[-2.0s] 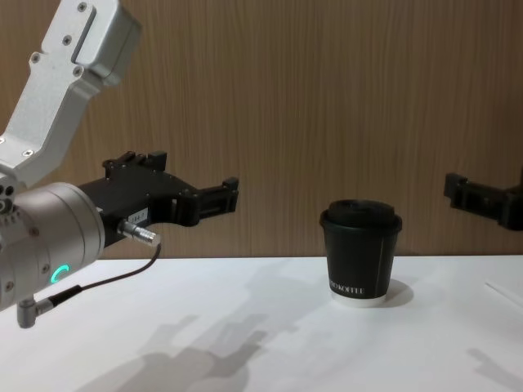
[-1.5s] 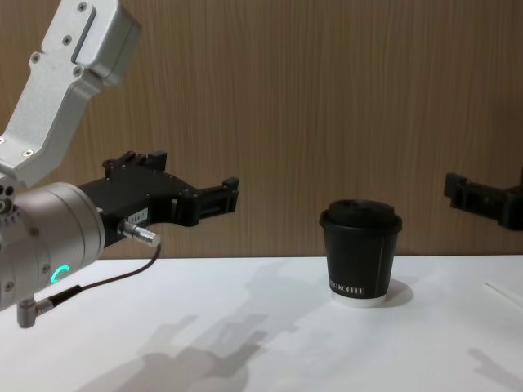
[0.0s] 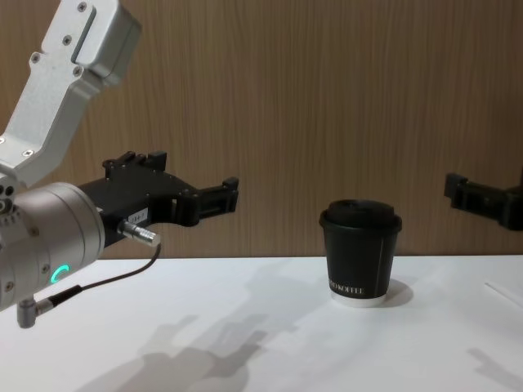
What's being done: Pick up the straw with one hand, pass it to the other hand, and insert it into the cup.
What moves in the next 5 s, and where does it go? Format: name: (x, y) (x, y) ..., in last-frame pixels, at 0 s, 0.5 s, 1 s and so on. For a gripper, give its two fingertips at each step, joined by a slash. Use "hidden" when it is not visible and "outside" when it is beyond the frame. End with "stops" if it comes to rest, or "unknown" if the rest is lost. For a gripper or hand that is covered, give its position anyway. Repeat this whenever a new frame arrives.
right gripper: (451, 185)/(521, 174) (464, 204)/(521, 192) (472, 215)/(521, 203) outside outside outside outside outside outside outside outside

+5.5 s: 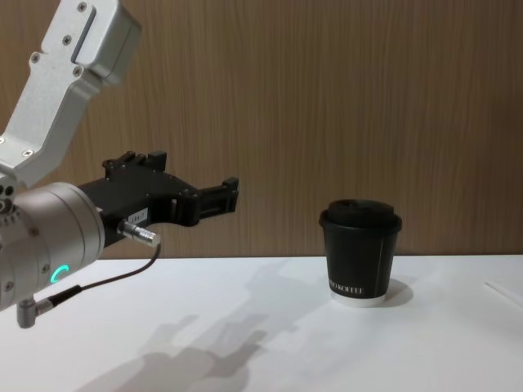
white paper-wrapped straw: (513, 297) (513, 296) (513, 295) (513, 295) (514, 249) (515, 163) (511, 108) (507, 54) (502, 22) (495, 24) (493, 24)
left gripper: (233, 191)/(160, 163) (233, 191)/(160, 163) (233, 191)/(160, 163) (233, 191)/(160, 163) (233, 191)/(160, 163) (233, 191)/(160, 163) (233, 191)/(160, 163) (233, 191)/(160, 163) (233, 191)/(160, 163) (236, 189)/(164, 162) (255, 176)/(185, 156)

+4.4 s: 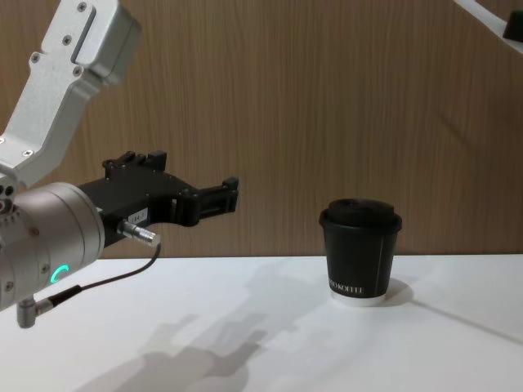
left gripper: (233, 191)/(160, 163) (248, 183)/(177, 159) (284, 148)/(213, 142) (314, 88)/(248, 97) (356, 0)/(300, 52) (387, 0)/(331, 20) (401, 0)/(345, 20) (419, 0)/(363, 21) (435, 0)/(381, 21) (443, 0)/(393, 18) (442, 0)/(405, 11)

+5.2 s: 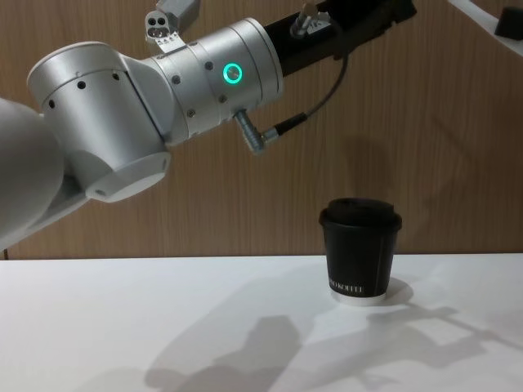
white paper-wrapped straw: (491, 24) (480, 24) (463, 37) (455, 41) (429, 56) (390, 71) (347, 73) (316, 74) (315, 72) (322, 72) (334, 78)
left gripper: (437, 0)/(409, 7) (421, 0)/(416, 0) (418, 0)/(415, 0) (415, 1)/(412, 2) (402, 11)/(397, 12) (376, 30)/(371, 28) (345, 44)/(339, 41) (322, 54)/(316, 50) (320, 54)/(314, 49) (327, 53)/(321, 48) (338, 60)/(332, 54)
right gripper: (501, 23)/(506, 27) (501, 23)/(506, 27) (495, 22)/(521, 35) (483, 23)/(521, 43) (477, 25)/(521, 48) stops

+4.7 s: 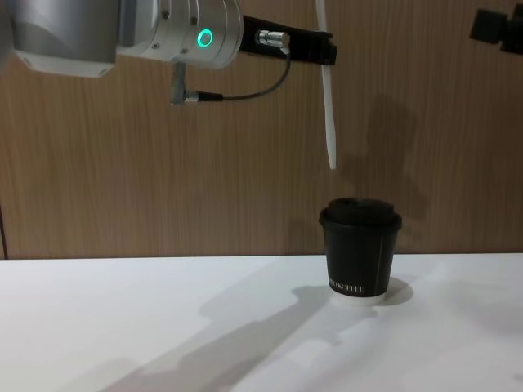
white paper-wrapped straw: (326, 73) (339, 81) (345, 90) (348, 97) (349, 104) (349, 110) (348, 117) (351, 153) (351, 191) (346, 193) (346, 193)
left gripper: (330, 54)/(324, 48) (344, 64)/(338, 58) (350, 74)/(345, 67) (353, 82)/(348, 75) (354, 89)/(348, 82) (353, 95)/(348, 89) (353, 102)/(347, 95) (359, 107)/(344, 99) (371, 112)/(335, 100) (382, 114)/(324, 99) (388, 119)/(326, 103)
right gripper: (476, 25)/(521, 48) (476, 25)/(521, 48) (476, 25)/(521, 48) (476, 25)/(521, 48) (476, 25)/(521, 48) (476, 25)/(521, 48) (476, 25)/(521, 48) (476, 25)/(521, 48) (476, 25)/(521, 48) (476, 25)/(521, 48) (448, 21)/(505, 39)

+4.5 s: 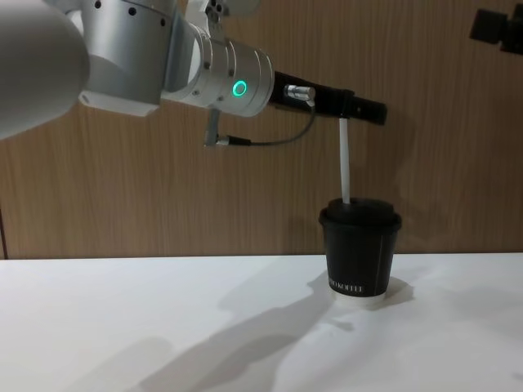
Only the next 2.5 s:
left gripper: (382, 114)/(324, 99) (388, 119)/(326, 103) (394, 123)/(327, 108) (399, 127)/(329, 112) (403, 130)/(332, 114) (404, 131)/(333, 115)
right gripper: (476, 25)/(521, 48) (448, 21)/(505, 39) (420, 17)/(486, 31) (394, 11)/(467, 21) (382, 3)/(454, 12) (376, 0)/(449, 8)

